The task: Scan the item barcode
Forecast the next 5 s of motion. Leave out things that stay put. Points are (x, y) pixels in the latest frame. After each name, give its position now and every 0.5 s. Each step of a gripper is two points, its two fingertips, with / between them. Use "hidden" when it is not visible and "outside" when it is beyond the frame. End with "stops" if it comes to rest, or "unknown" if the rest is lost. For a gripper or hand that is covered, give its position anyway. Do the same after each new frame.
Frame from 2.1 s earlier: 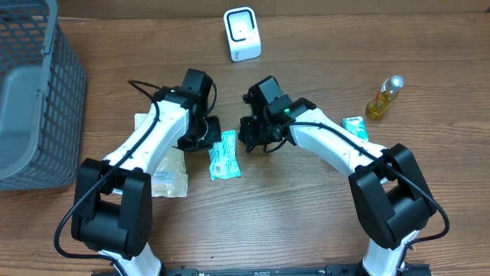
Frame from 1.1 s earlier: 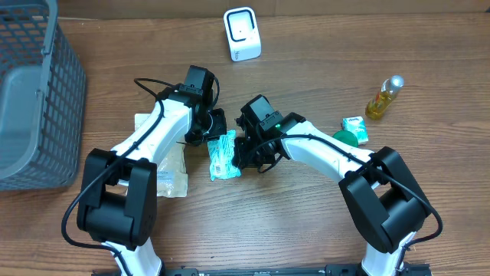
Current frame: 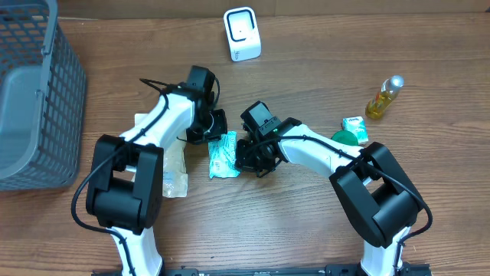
robot's left gripper: (219, 137)/(219, 137) (212, 136)/(212, 136) (209, 145)/(209, 145) (210, 163)/(210, 163) (209, 167)/(209, 167) (205, 159)/(205, 159) (213, 177)/(213, 177) (213, 176)/(213, 176) (213, 175)/(214, 175) (213, 178)/(213, 178) (205, 177)/(205, 177)
robot's right gripper: (239, 169)/(239, 169) (233, 171)/(241, 172) (230, 140)/(233, 140) (231, 141)/(232, 141) (231, 141)/(232, 141) (234, 141)/(237, 141) (234, 140)/(236, 140) (230, 136)/(233, 136) (226, 140)/(228, 140) stops

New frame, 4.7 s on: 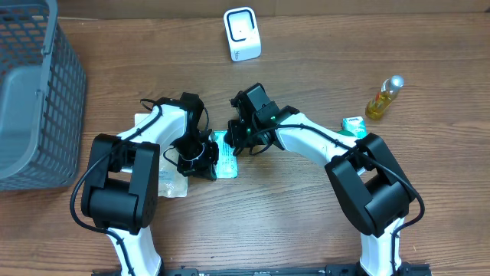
teal snack packet: (223, 154) (222, 153) (220, 153) (224, 153) (234, 159) (234, 159) (235, 159) (236, 159) (234, 159) (232, 159) (229, 160)
robot's left gripper: (213, 179)/(213, 179) (197, 160)/(197, 160) (196, 147)/(197, 146) (212, 138)/(213, 138) (228, 143)/(229, 143) (207, 154)/(207, 154) (207, 158)/(207, 158) (212, 162)/(212, 162) stops
robot's right gripper: (227, 141)/(229, 140) (226, 140)/(229, 139) (228, 127)/(252, 127) (250, 129)/(275, 134) (253, 135)/(280, 140) (256, 135)/(280, 139) (255, 140)/(276, 143) (250, 145)/(264, 148) (246, 152)/(256, 155) (240, 149)/(249, 152) (240, 149)/(247, 152)

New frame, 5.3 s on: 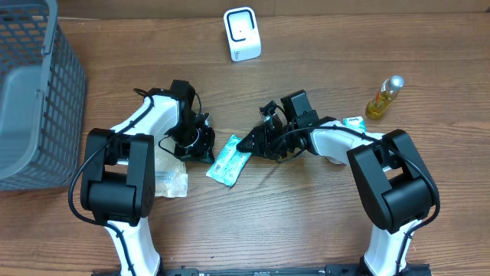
teal snack packet: (229, 160) (230, 165) (230, 165) (231, 165) (231, 165) (231, 165) (234, 165) (242, 123) hidden hidden (228, 9)
robot's left gripper: (213, 161)/(213, 161) (220, 159)/(220, 159) (220, 159)/(220, 159) (221, 159)/(221, 159) (221, 159)/(221, 159) (210, 120)/(210, 120) (135, 82)/(173, 80) (96, 82)/(135, 76) stops
robot's right gripper: (239, 149)/(247, 152) (237, 151)/(244, 153) (238, 151)/(242, 152) (238, 150)/(243, 151) (237, 151)/(240, 152) (239, 152)/(239, 152) (240, 153)/(240, 153) (246, 111)/(246, 111) (241, 47)/(241, 47) (229, 13)/(229, 13) (227, 14)/(227, 14)

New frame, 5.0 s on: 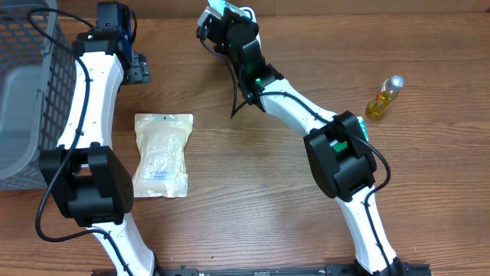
teal snack packet: (228, 9) (235, 13) (236, 11) (245, 36) (265, 79) (286, 115) (301, 123) (307, 127) stops
robot's right gripper: (227, 14)/(227, 14) (229, 15)/(229, 15) (238, 11)/(238, 11) (233, 14)/(233, 14) (252, 29)/(252, 29) (284, 100)/(284, 100) (296, 106)/(297, 106) (308, 111)/(313, 110) (308, 106)/(319, 105) (272, 112)/(281, 113) (292, 122)/(302, 123)

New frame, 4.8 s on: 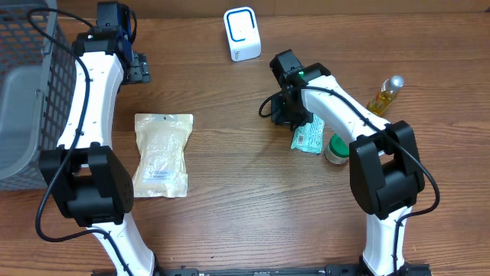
teal snack packet: (309, 130) (309, 130) (311, 130) (318, 132) stops
robot's right gripper: (280, 122)/(290, 122) (294, 121)/(303, 121) (288, 118)/(288, 118) (300, 126)/(300, 126) (299, 125)/(299, 125) (227, 119)/(252, 120) (194, 115)/(213, 116) (163, 153)/(187, 147) (165, 148)/(190, 144) (173, 152)/(189, 151) (175, 151)/(185, 150)

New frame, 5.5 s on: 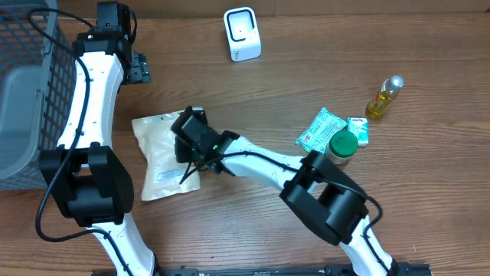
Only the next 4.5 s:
cream plastic pouch: (166, 155) (200, 145) (222, 141) (231, 139) (231, 139) (229, 140) (225, 142) (232, 139) (251, 136) (247, 126)
robot's right gripper: (184, 147)/(184, 147) (211, 132)/(211, 132) (235, 124)/(235, 124) (243, 133)/(260, 122) (250, 123)/(269, 117) (235, 132)/(249, 127) (231, 138)/(236, 136) (242, 132)/(242, 132) (253, 124)/(253, 124) (249, 121)/(249, 121)

